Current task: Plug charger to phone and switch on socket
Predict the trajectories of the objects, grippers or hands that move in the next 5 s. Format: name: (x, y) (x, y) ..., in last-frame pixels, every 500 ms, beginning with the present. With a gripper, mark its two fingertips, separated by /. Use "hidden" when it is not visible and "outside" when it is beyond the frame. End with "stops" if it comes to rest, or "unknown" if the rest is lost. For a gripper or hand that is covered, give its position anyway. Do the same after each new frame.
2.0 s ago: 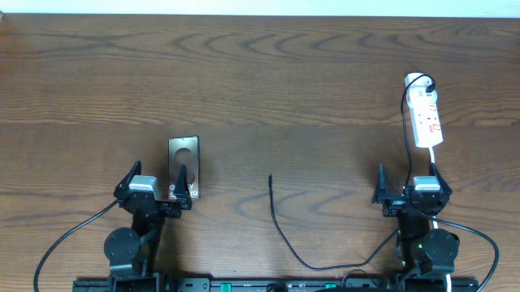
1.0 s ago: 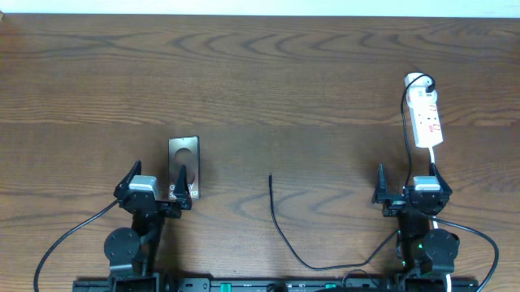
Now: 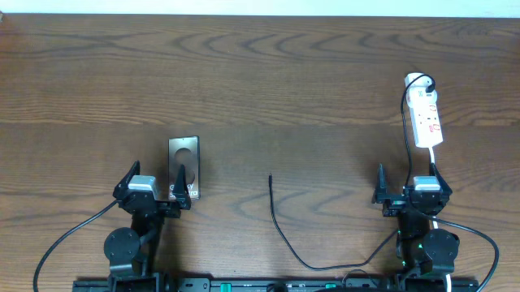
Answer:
robot's left gripper: (143, 164)/(183, 168) (143, 164)/(183, 168) (143, 164)/(183, 168) (141, 164)/(181, 166) (127, 128)/(171, 129) (130, 113)/(172, 112) (148, 129)/(184, 126) (153, 136)/(189, 132) (157, 137)/(194, 136) (155, 136)/(193, 136) (161, 164)/(199, 164)

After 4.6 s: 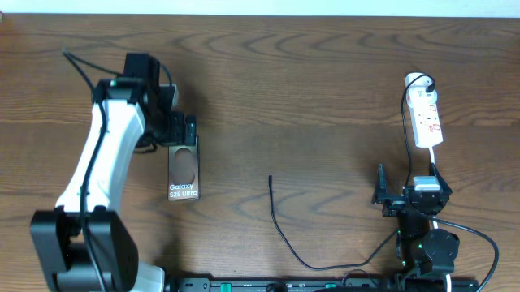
robot's left gripper: (154, 140)/(193, 140) (163, 164)/(200, 163) (160, 165)/(197, 163) (161, 168)/(198, 166) (166, 165)/(203, 165) (166, 165)/(203, 165) (167, 167)/(203, 167) (167, 170)/(203, 170) stops

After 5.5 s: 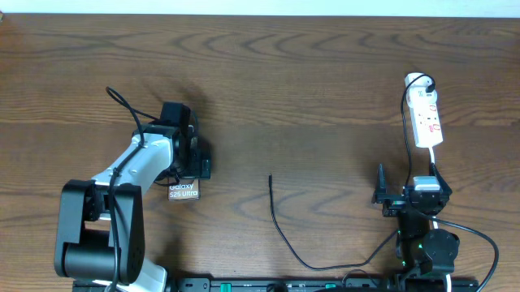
Galaxy smartphone: (184, 168) (184, 168) (184, 168) (184, 168) (184, 168) (184, 168) (184, 168) (184, 168) (186, 155) (188, 139) (199, 127)
robot's left gripper: (168, 174)/(203, 174) (169, 174)/(202, 173) (170, 174)/(201, 173) (171, 174)/(200, 173) (171, 174)/(199, 173) (172, 174)/(199, 174) (172, 174)/(199, 173) (172, 174)/(199, 174) (173, 173)/(199, 173) (173, 143)/(200, 143) (192, 138)/(216, 125)

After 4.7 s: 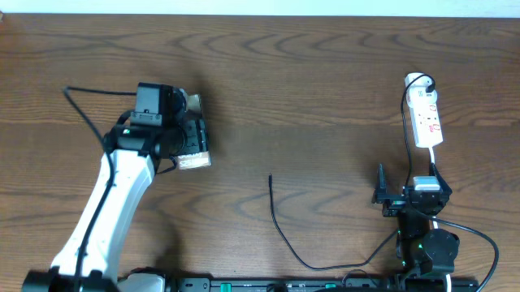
Galaxy smartphone: (189, 132) (206, 124) (187, 116) (188, 118) (188, 118) (185, 119) (163, 149) (157, 164) stops
robot's left gripper: (180, 139)/(207, 135) (203, 136)/(219, 117) (191, 130)/(188, 100) (193, 131)/(185, 99) (193, 131)/(185, 99) (190, 133)/(183, 101) (162, 161)/(162, 131) (158, 179)/(165, 151) stops
robot's right gripper: (382, 166)/(428, 165) (382, 166)/(428, 165) (382, 166)/(428, 165) (382, 166)/(428, 165) (382, 166)/(428, 165) (382, 166)/(428, 165) (382, 166)/(428, 165) (382, 166)/(428, 165) (382, 166)/(428, 165) (379, 161)/(428, 157) (368, 153)/(414, 140)

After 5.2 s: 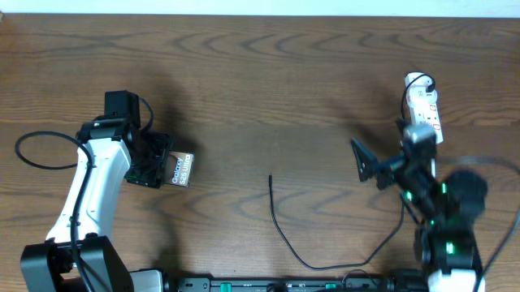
Galaxy smartphone: (161, 165) (161, 165) (161, 164) (161, 164) (162, 164) (168, 159) (179, 152) (183, 152) (198, 151) (206, 152) (206, 152)
robot's left gripper: (160, 179)/(169, 151) (161, 179)/(169, 151) (161, 178)/(168, 151) (161, 178)/(168, 151) (162, 177)/(169, 150) (169, 174)/(175, 146) (182, 166)/(188, 138) (187, 167)/(191, 139) (203, 163)/(205, 135) (210, 165)/(212, 137) (210, 165)/(212, 137)
robot's right gripper: (353, 139)/(394, 121) (321, 120)/(336, 101) (285, 131)/(296, 114) (252, 137)/(270, 128) (253, 133)/(269, 129) (251, 137)/(265, 134) (245, 139)/(254, 136) (228, 146)/(237, 143) (217, 152)/(227, 149) (212, 151)/(225, 148) (212, 151)/(225, 148)

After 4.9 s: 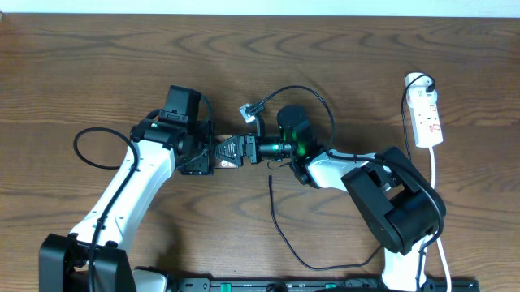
Galaxy smartphone: (206, 152) (206, 152) (208, 152) (209, 152) (210, 152) (211, 152) (213, 151) (216, 149) (232, 136) (256, 115) (258, 97)
robot's left gripper: (210, 165)/(212, 137) (210, 165)/(212, 137) (210, 165)/(212, 137) (215, 165)/(217, 136) (215, 165)/(217, 136) (215, 164)/(217, 136) (214, 164)/(217, 136) (216, 170)/(223, 135) (225, 148)/(240, 117) (215, 137)/(232, 112) (213, 121)/(227, 95)
robot's right gripper: (212, 151)/(225, 148) (213, 150)/(224, 148) (215, 150)/(223, 148) (215, 150)/(221, 149) (215, 152)/(218, 151) (217, 151)/(218, 151) (217, 151)/(217, 151) (220, 151)/(220, 151) (232, 139)/(232, 139) (269, 110)/(269, 110) (267, 98)/(267, 99)

